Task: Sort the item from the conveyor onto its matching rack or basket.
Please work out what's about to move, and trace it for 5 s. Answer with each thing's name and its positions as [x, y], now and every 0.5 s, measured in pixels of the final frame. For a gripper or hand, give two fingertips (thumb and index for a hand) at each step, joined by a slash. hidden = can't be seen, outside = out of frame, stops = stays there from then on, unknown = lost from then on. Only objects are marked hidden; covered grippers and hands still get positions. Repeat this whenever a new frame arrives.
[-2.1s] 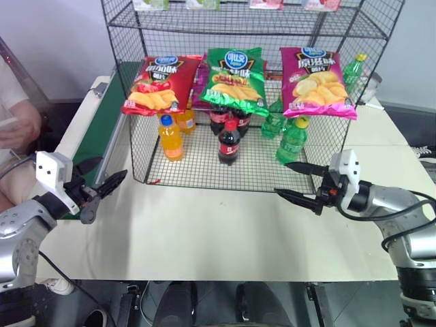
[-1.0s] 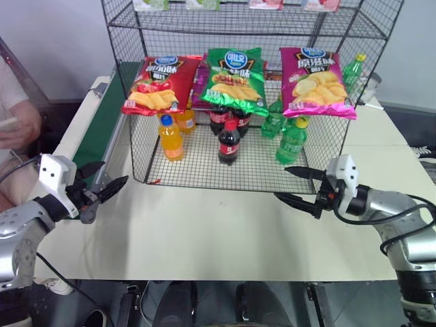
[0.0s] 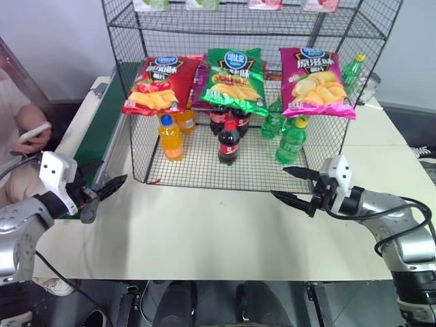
green chip bag: [235, 80] [233, 80] [211, 82] [118, 87] [59, 54] [107, 56] [125, 57] [133, 64] [126, 85] [110, 99] [103, 111]
left gripper: [104, 161]/[127, 175] [103, 164]/[127, 175] [103, 168]/[127, 178] [102, 168]/[127, 178] [102, 170]/[126, 178] [100, 167]/[125, 176] [101, 167]/[125, 176] [97, 166]/[122, 170] [84, 169]/[111, 173] [67, 176]/[96, 183] [29, 192]/[66, 203]
right gripper: [282, 168]/[270, 191] [282, 168]/[270, 191] [282, 166]/[270, 190] [281, 164]/[270, 187] [281, 165]/[270, 188] [281, 165]/[269, 188] [281, 165]/[269, 188] [280, 165]/[269, 188] [269, 170]/[260, 196] [250, 179]/[247, 210] [235, 180]/[235, 212]
human hand on the left: outside [169, 67]/[185, 62] [190, 63]/[204, 61] [108, 59]/[122, 59] [53, 26]/[64, 24] [83, 50]/[90, 45] [102, 60]/[110, 57] [120, 69]/[127, 61] outside outside outside
human hand on the right: [41, 127]/[14, 145] [49, 129]/[21, 148] [51, 132]/[25, 151] [47, 128]/[21, 152] [40, 132]/[14, 153] [40, 131]/[14, 153] [39, 132]/[14, 153] [38, 133]/[14, 154] [38, 130]/[12, 149] [39, 123]/[9, 141] [40, 118]/[7, 136]

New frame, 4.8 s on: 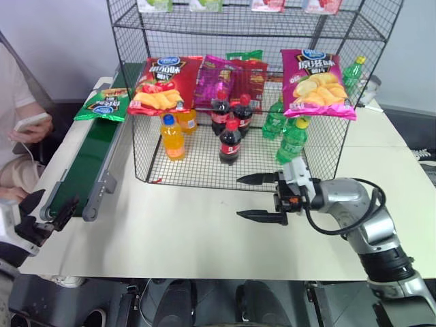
green chip bag: [106, 106] [97, 120] [84, 141] [72, 166] [66, 187] [77, 201] [92, 214] [128, 213] [169, 191] [196, 191] [204, 193]
left gripper: [45, 189]/[78, 197] [15, 196]/[54, 210] [26, 198]/[56, 220] [31, 196]/[58, 221] [48, 186]/[68, 207] [61, 192]/[76, 207] [72, 203]/[83, 213] [108, 205]/[118, 211] [145, 183]/[154, 186] [166, 181]/[177, 184] [164, 179]/[177, 182]
right gripper: [236, 180]/[236, 213] [234, 180]/[235, 211] [234, 180]/[234, 210] [234, 182]/[234, 212] [235, 182]/[234, 213] [239, 179]/[237, 208] [242, 175]/[241, 201] [247, 183]/[253, 208] [235, 180]/[238, 205] [232, 184]/[229, 211] [223, 191]/[220, 205]
human hand on the right: [42, 118]/[10, 136] [36, 118]/[5, 136] [33, 118]/[2, 136] [31, 120]/[1, 138] [30, 121]/[1, 139] [32, 120]/[2, 139] [34, 120]/[5, 138] [34, 121]/[3, 139] stops

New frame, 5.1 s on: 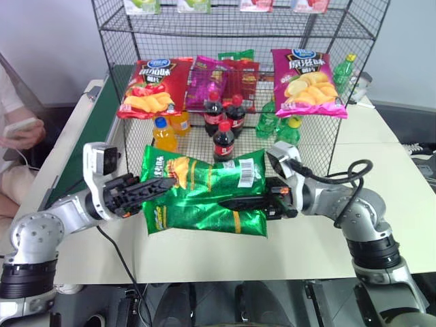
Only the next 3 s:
green chip bag: [205, 193] [225, 144] [243, 88] [249, 73] [240, 74] [231, 72] [229, 69]
left gripper: [162, 178]/[176, 181] [146, 163]/[161, 174] [139, 153]/[153, 167] [131, 145]/[150, 166] [134, 145]/[155, 167] [138, 148]/[159, 169] [142, 151]/[162, 173]
right gripper: [221, 192]/[218, 203] [237, 152]/[237, 154] [254, 104]/[256, 98] [258, 90]/[262, 83] [246, 89]/[251, 82] [217, 84]/[229, 60] [187, 75]/[205, 43]

